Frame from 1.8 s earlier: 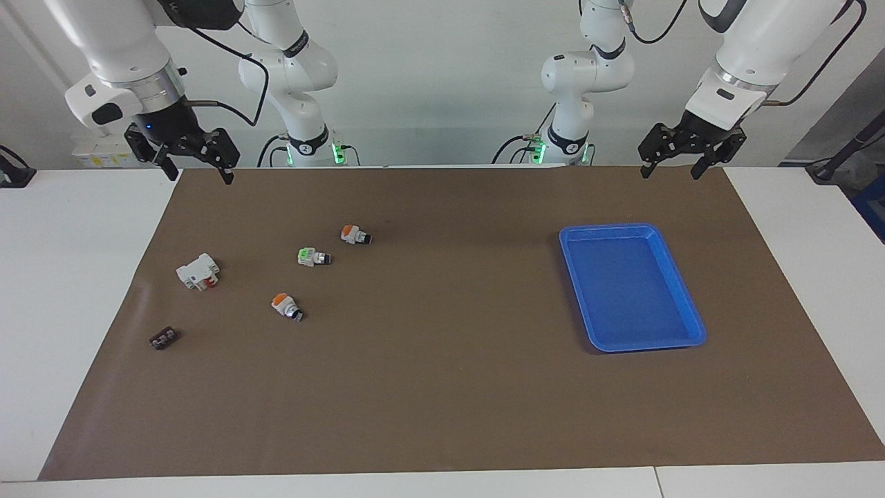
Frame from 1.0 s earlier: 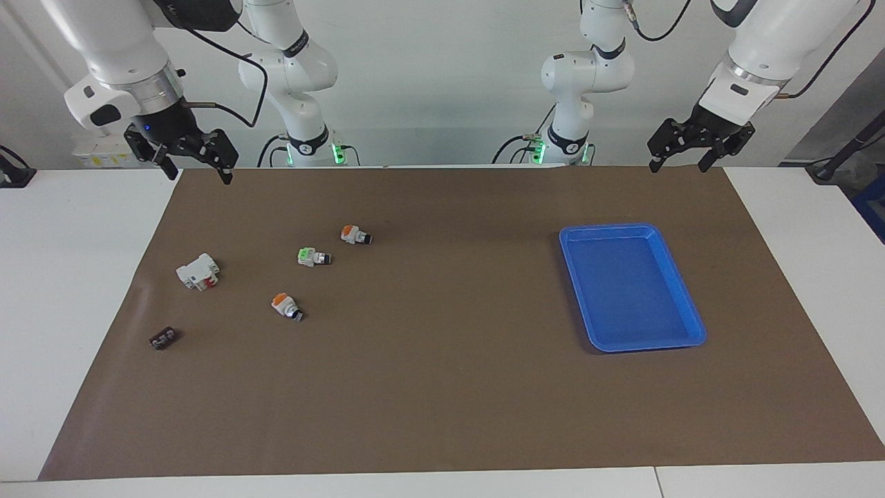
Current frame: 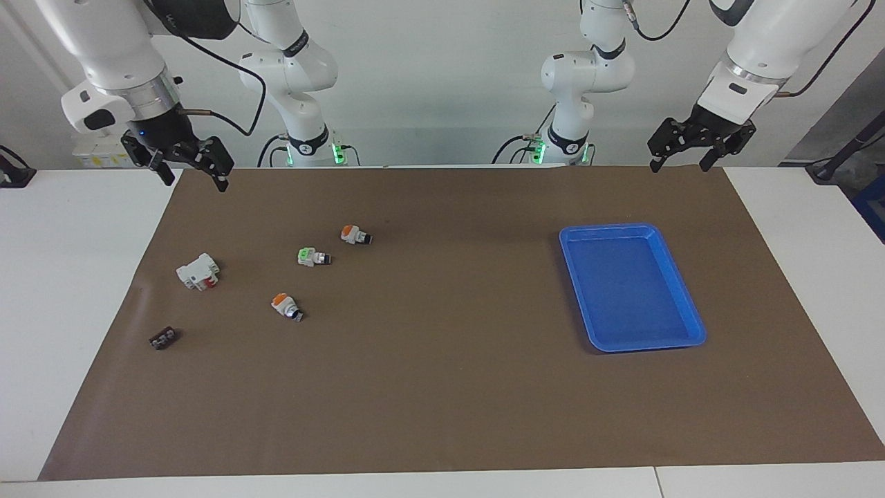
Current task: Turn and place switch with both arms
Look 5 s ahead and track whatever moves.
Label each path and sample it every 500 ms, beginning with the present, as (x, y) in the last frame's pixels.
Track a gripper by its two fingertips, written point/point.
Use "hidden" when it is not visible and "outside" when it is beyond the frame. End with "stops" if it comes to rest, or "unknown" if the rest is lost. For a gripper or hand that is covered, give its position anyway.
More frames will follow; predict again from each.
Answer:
white switch with orange end and black knob: (355, 235) (355, 235) (355, 235) (355, 235) (355, 235) (355, 235) (355, 235) (355, 235) (355, 235) (358, 234) (391, 216)
robot's right gripper: (174, 183)/(223, 190) (218, 208)/(246, 231) (299, 208)/(307, 240) (353, 218)/(351, 248) (354, 219)/(350, 248) (356, 220)/(351, 249) (357, 225)/(355, 246) (357, 225)/(355, 246) (353, 227)/(351, 247) (360, 224)/(361, 236) (396, 212)/(396, 225)

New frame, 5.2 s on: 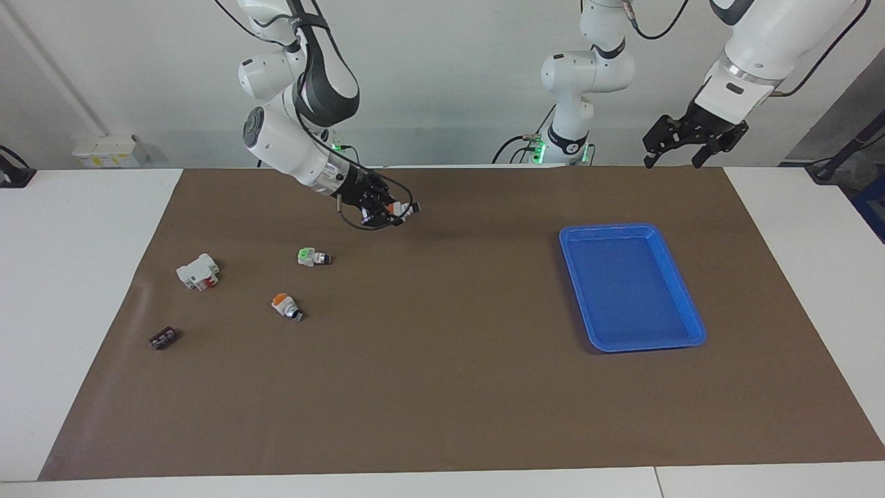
white switch with orange end and black knob: (404, 209) (453, 181) (486, 178) (500, 173) stops
robot's left gripper: (643, 163)/(687, 163) (607, 153)/(637, 155) (561, 150)/(576, 152) (506, 152)/(518, 152) (514, 160)/(524, 159) (518, 165)/(527, 164) (516, 166)/(523, 166) stops
robot's right gripper: (412, 204)/(412, 218) (451, 182)/(451, 197) (483, 179)/(483, 195) (501, 173)/(501, 188) stops

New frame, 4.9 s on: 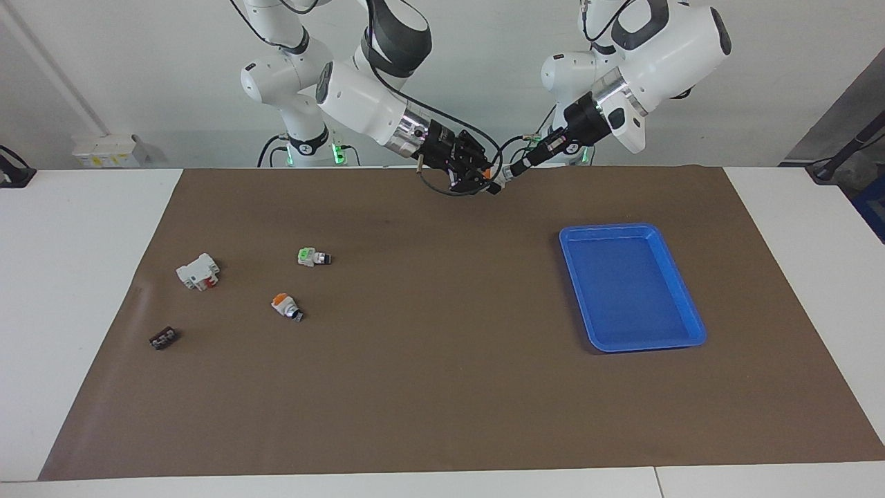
white switch with orange end and black knob: (501, 174) (495, 180) (495, 180) (495, 180) (496, 182) (495, 189) (502, 197) (515, 205) (543, 220) (583, 239) (590, 242)
robot's left gripper: (516, 171)/(517, 169) (512, 176)/(511, 172) (513, 177)/(511, 172) (514, 177)/(511, 173) (513, 177)/(510, 173) (515, 182)/(512, 177) (519, 189)/(517, 185) (531, 197)/(528, 194) (563, 218)/(561, 214) (603, 232)/(601, 229) (600, 234)/(598, 230)
robot's right gripper: (499, 176)/(499, 191) (495, 179)/(494, 194) (495, 180)/(494, 195) (496, 181)/(495, 195) (496, 181)/(495, 197) (494, 164)/(494, 197) (465, 155)/(473, 181) (415, 155)/(437, 169) (316, 178)/(353, 181) (226, 172)/(273, 176) (186, 178)/(234, 185)

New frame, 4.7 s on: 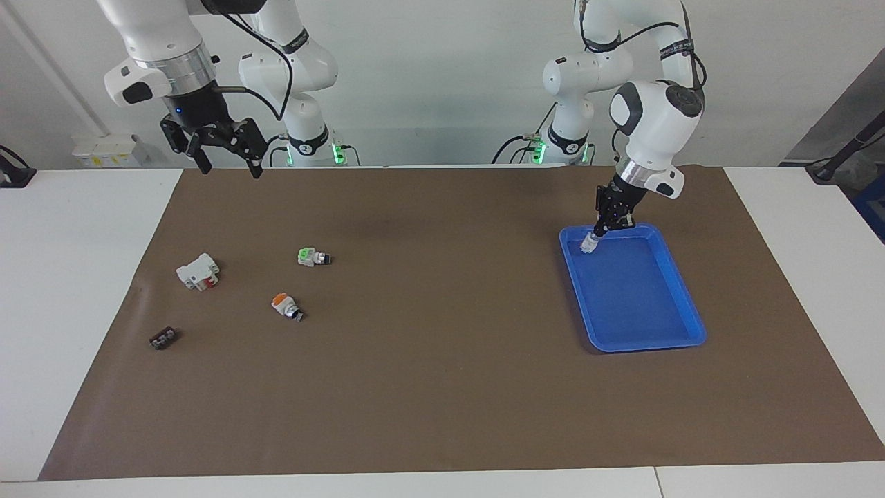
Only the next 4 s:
robot's left gripper: (602, 234)/(600, 231) (600, 235)/(597, 229) (617, 239)/(607, 213) (621, 227)/(635, 206) (656, 213)/(694, 207) (684, 200)/(734, 197) (670, 176)/(721, 176) (670, 175)/(718, 175) (678, 175)/(725, 172)
robot's right gripper: (211, 171)/(258, 175) (187, 185)/(237, 189) (190, 181)/(241, 187) (194, 173)/(244, 178) stops

